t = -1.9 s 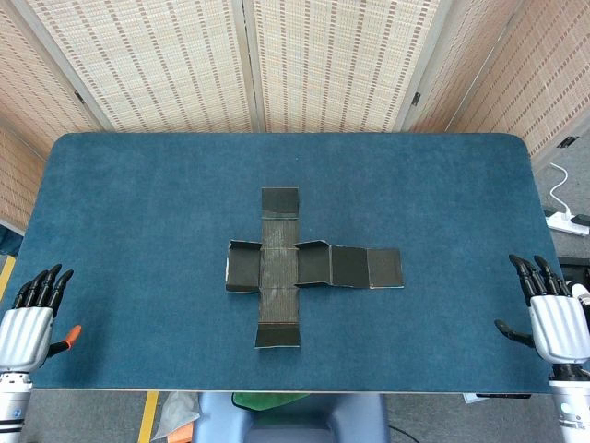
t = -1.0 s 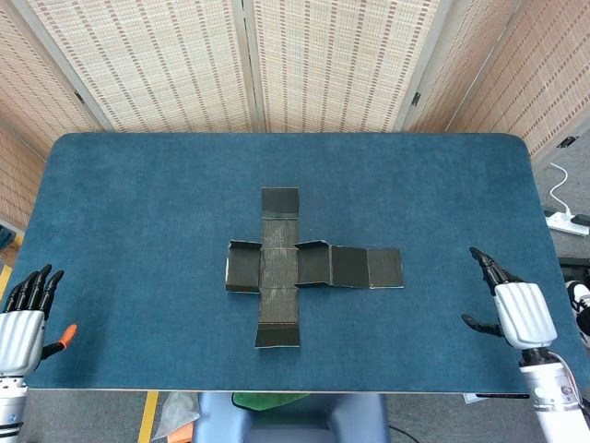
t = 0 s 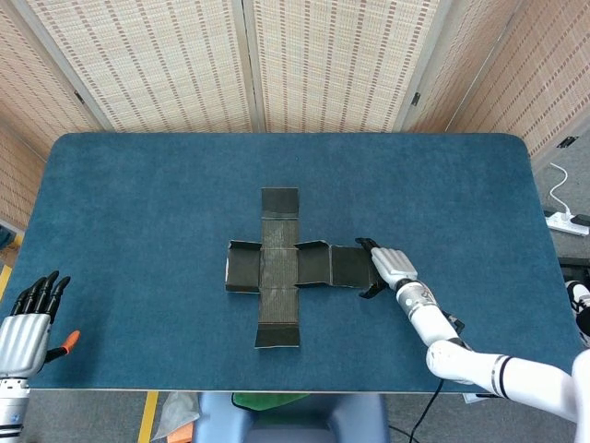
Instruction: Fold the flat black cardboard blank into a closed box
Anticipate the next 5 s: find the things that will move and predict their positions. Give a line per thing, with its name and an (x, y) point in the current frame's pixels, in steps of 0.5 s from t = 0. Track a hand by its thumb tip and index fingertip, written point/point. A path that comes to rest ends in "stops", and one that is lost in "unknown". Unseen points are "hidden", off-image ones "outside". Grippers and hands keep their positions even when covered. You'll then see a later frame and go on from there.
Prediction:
black cardboard box blank: (300, 268) (299, 267) (294, 268) (281, 277) (278, 279) (277, 281) (275, 284) (273, 283) (267, 279) (266, 282) (257, 277)
left hand: (78, 332)/(69, 277) (81, 332)/(73, 278) (101, 321)/(97, 268) (159, 288)/(167, 239) (192, 281)/(205, 235) (211, 296)/(225, 246) (233, 302)/(247, 248) (243, 315)/(256, 263) (246, 322)/(249, 270) (244, 323)/(244, 276) (235, 317)/(230, 271)
right hand: (360, 294)/(356, 240) (345, 291)/(339, 241) (340, 284)/(334, 241) (325, 289)/(315, 244) (321, 291)/(311, 245) (319, 292)/(308, 246) (309, 285)/(284, 246) (287, 281)/(267, 253) (265, 281)/(244, 258) (270, 278)/(240, 250) (307, 272)/(266, 238)

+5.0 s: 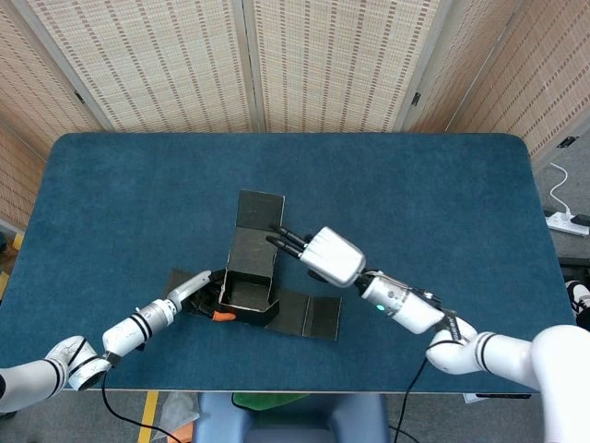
black cardboard box blank: (257, 277) (253, 259) (246, 243) (243, 242) (242, 243) (247, 247) (258, 259) (259, 268) stops
left hand: (235, 317)/(230, 271) (228, 301)/(219, 262) (230, 282)/(221, 255) (234, 289)/(222, 255) (237, 293)/(225, 255) (241, 301)/(231, 257) (247, 313)/(243, 266) (249, 319)/(251, 271) stops
right hand: (307, 272)/(266, 238) (376, 268)/(372, 209) (336, 270)/(338, 206) (307, 264)/(292, 202) (285, 263)/(264, 207) (273, 277)/(243, 236) (267, 301)/(239, 274) (267, 317)/(247, 295) (263, 319)/(250, 296) (260, 319)/(248, 297) (258, 317)/(245, 298)

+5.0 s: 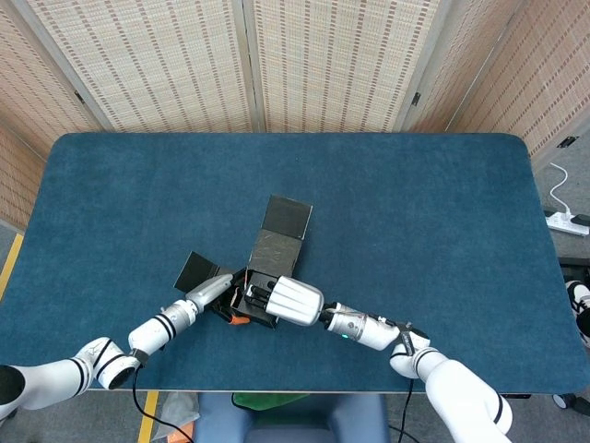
left hand: (249, 320)/(250, 269) (249, 321)/(250, 269) (252, 321)/(252, 269) (253, 320)/(252, 269) (254, 319)/(253, 269) (254, 318)/(252, 269) (255, 317)/(253, 269) (248, 318)/(250, 263) (232, 315)/(234, 256) (232, 316)/(233, 256) (228, 314)/(229, 254)
right hand: (258, 317)/(245, 298) (258, 317)/(253, 303) (260, 319)/(255, 306) (261, 319)/(259, 304) (261, 319)/(262, 304) (262, 318)/(263, 303) (268, 316)/(269, 300) (285, 305)/(255, 280) (322, 322)/(308, 262) (297, 329)/(304, 270) (279, 322)/(295, 266)

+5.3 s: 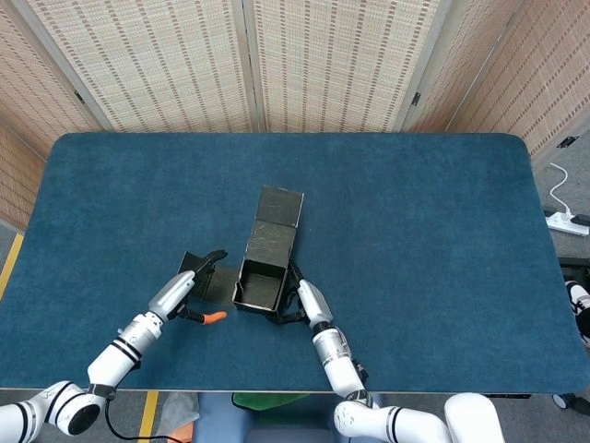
black cardboard box blank: (255, 257) (254, 255) (257, 233) (262, 223) (277, 243) (271, 254) (266, 260) (265, 265) (264, 270) stops
left hand: (226, 314)/(227, 254) (225, 317)/(227, 256) (221, 314)/(223, 289) (235, 331)/(248, 310) (227, 286)/(233, 258) (234, 291)/(248, 266) (242, 297)/(258, 280) (248, 307)/(263, 295) (251, 315)/(266, 305) (254, 317)/(268, 313) (251, 315)/(265, 306)
right hand: (268, 317)/(289, 263) (265, 314)/(289, 260) (261, 281)/(288, 240) (276, 272)/(302, 233) (289, 298)/(312, 254) (282, 314)/(300, 264) (278, 322)/(294, 268) (280, 324)/(290, 271) (285, 326)/(288, 275) (286, 329)/(292, 278) (284, 327)/(293, 277)

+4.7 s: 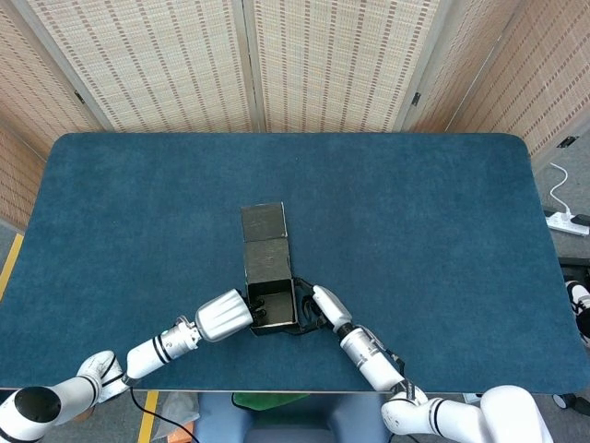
black cardboard box blank: (269, 272) (268, 266) (269, 253) (270, 251) (272, 252) (273, 252) (273, 252) (274, 254) (272, 265) (263, 290) (256, 285)
left hand: (254, 317)/(265, 313) (249, 314)/(265, 301) (240, 306)/(262, 279) (230, 308)/(242, 260) (230, 308)/(234, 254) (245, 309)/(246, 256) (254, 309)/(252, 257) (257, 313)/(253, 262) (258, 316)/(251, 264) (248, 315)/(247, 264) (241, 303)/(237, 254)
right hand: (285, 330)/(293, 280) (283, 325)/(293, 275) (278, 308)/(292, 259) (280, 316)/(294, 261) (294, 314)/(302, 255) (315, 276)/(327, 215) (325, 269)/(337, 212) (315, 261)/(326, 218) (289, 252)/(294, 220) (251, 256)/(249, 226) (258, 289)/(246, 237)

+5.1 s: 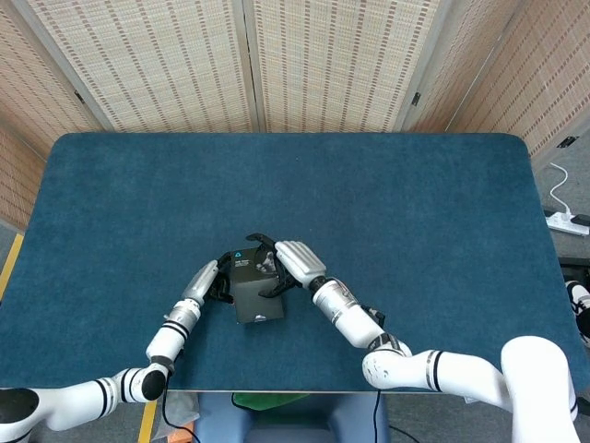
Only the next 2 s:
black cardboard box blank: (255, 284) (256, 283) (260, 276) (257, 272) (262, 275)
left hand: (240, 301)/(235, 253) (240, 302)/(232, 249) (228, 303)/(231, 248) (224, 307)/(231, 252) (196, 296)/(201, 240)
right hand: (259, 293)/(246, 238) (265, 295)/(245, 244) (268, 294)/(247, 254) (268, 291)/(255, 269) (278, 284)/(255, 247)

